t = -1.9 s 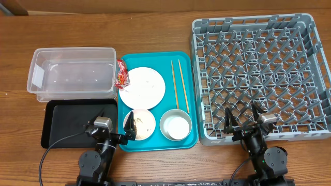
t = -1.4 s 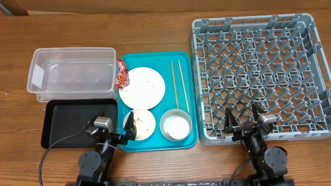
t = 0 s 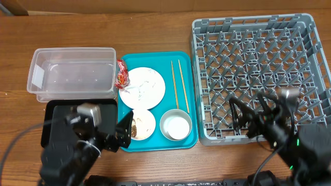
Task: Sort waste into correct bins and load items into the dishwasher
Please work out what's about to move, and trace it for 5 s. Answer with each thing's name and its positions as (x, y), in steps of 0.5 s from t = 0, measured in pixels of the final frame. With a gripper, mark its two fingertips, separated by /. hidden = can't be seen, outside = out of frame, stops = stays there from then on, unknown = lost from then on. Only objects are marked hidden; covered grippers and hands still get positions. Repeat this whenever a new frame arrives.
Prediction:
white cup: (178, 128) (178, 128) (178, 128) (174, 122) (167, 113) (160, 104) (152, 102) (154, 105) (153, 105) (157, 100) (178, 100)
robot's left gripper: (102, 105)/(131, 112) (115, 101)/(142, 107) (139, 123)/(164, 128) (163, 124)/(178, 127) (169, 126)/(170, 126) (152, 107)/(152, 107) (137, 103)/(137, 103) (140, 103)/(140, 103) (141, 100)/(141, 100) (139, 102)/(142, 102) (135, 102)/(143, 101)
robot's right gripper: (230, 99)/(256, 93) (208, 87)/(230, 85) (207, 85)/(228, 82) (207, 85)/(227, 82) (207, 87)/(227, 85) (206, 88)/(228, 85) (173, 99)/(183, 84) (161, 115)/(162, 99) (157, 122)/(159, 105) (161, 114)/(162, 101) (194, 101)/(207, 97)

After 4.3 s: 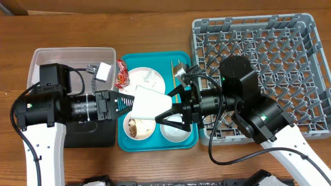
white cup: (151, 104) (165, 93) (196, 110) (220, 123) (218, 126) stops
grey bowl: (176, 126) (176, 126) (176, 126) (176, 126) (176, 126) (176, 126) (175, 126) (171, 123) (173, 121) (170, 115) (170, 116)
robot's left gripper: (141, 100)/(141, 100) (136, 102)/(143, 101) (134, 101)/(143, 101) (132, 102)/(143, 102) (130, 104)/(142, 104) (134, 118)/(151, 119) (150, 121)/(160, 121) (150, 124)/(156, 123) (148, 114)/(159, 113) (154, 118)/(154, 118) (145, 120)/(159, 118)
robot's right gripper: (157, 119)/(158, 105) (174, 106)/(180, 96) (220, 108)/(237, 111) (215, 125)/(232, 126) (200, 106)/(229, 107) (195, 82)/(222, 85) (195, 82)/(222, 85) (196, 83)/(222, 86) (196, 85)/(223, 87) (197, 87)/(224, 89) (197, 87)/(224, 90)

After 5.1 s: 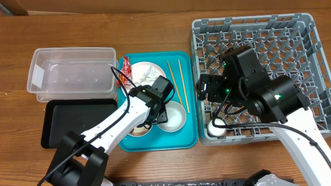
pink bowl: (137, 121) (136, 121) (136, 121) (136, 121) (132, 123) (117, 119) (96, 119) (95, 116) (93, 114) (92, 112) (92, 108)
white rice: (139, 123) (138, 123) (138, 123) (138, 123) (134, 126) (118, 121) (93, 124) (91, 127) (89, 129) stops
brown food scrap: (130, 125) (128, 125) (128, 125) (129, 125) (126, 127) (112, 123) (92, 126) (84, 129) (76, 133) (71, 135) (69, 136)
robot's left gripper: (144, 121)/(159, 118) (140, 114)/(153, 110) (143, 113)/(150, 110) (147, 119)/(151, 118) (146, 122)/(146, 122) (133, 113)/(133, 113) (104, 111)/(104, 111) (97, 107)/(97, 107) (89, 106)/(89, 106) (89, 105)/(89, 105) (89, 102)/(89, 102)

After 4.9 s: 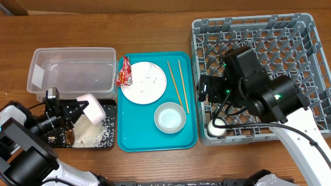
pink bowl: (92, 108) (96, 104) (105, 116) (115, 128) (129, 131) (134, 132) stops
crumpled white napkin: (145, 80) (145, 80) (145, 80) (145, 80) (145, 80) hidden hidden hidden hidden (89, 81) (89, 81)
red wrapper: (125, 72) (125, 72) (125, 72) (125, 72) (125, 72) (125, 72) (125, 72) hidden hidden hidden (129, 66)
robot's left gripper: (89, 102)/(88, 102) (95, 100)/(95, 99) (108, 117)/(108, 117) (136, 126)/(137, 126) (143, 131)/(149, 130) (142, 82)/(166, 82) (145, 87)/(150, 87) (128, 62)/(128, 62) (93, 72)/(114, 66) (127, 72)/(141, 73) (139, 80)/(139, 80)

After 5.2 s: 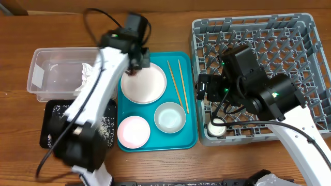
red wrapper: (129, 66) (97, 65) hidden hidden hidden (105, 73) stops
robot's left gripper: (137, 64)/(137, 64) (92, 74)/(109, 70) (99, 76)/(127, 73) (111, 99)/(146, 106) (114, 72)/(149, 83) (87, 87)/(122, 96) (95, 101)/(127, 110) (103, 105)/(132, 113) (109, 107)/(135, 115) stops
robot's right gripper: (196, 87)/(224, 90) (196, 87)/(224, 90) (196, 87)/(224, 90) (195, 86)/(224, 89) (195, 86)/(224, 89) (195, 86)/(224, 89) (195, 86)/(224, 89) (195, 86)/(224, 89) (195, 86)/(224, 89) (194, 82)/(222, 85) (189, 92)/(214, 93)

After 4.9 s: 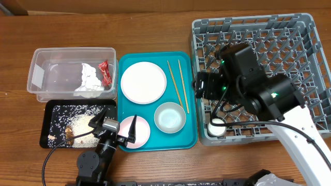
grey bowl: (170, 117) (170, 117) (170, 118) (169, 118) (162, 116) (162, 116) (162, 116) (162, 116) (178, 99) (204, 72) (230, 45)
robot's right gripper: (192, 85)/(217, 87) (169, 115)/(192, 112) (169, 112)/(185, 110) (174, 111)/(183, 109) (177, 113)/(179, 112) (175, 112)/(180, 111) (173, 112)/(181, 110) (174, 117)/(182, 115) (178, 117)/(178, 117) (203, 84)/(203, 84) (252, 57)/(253, 57)

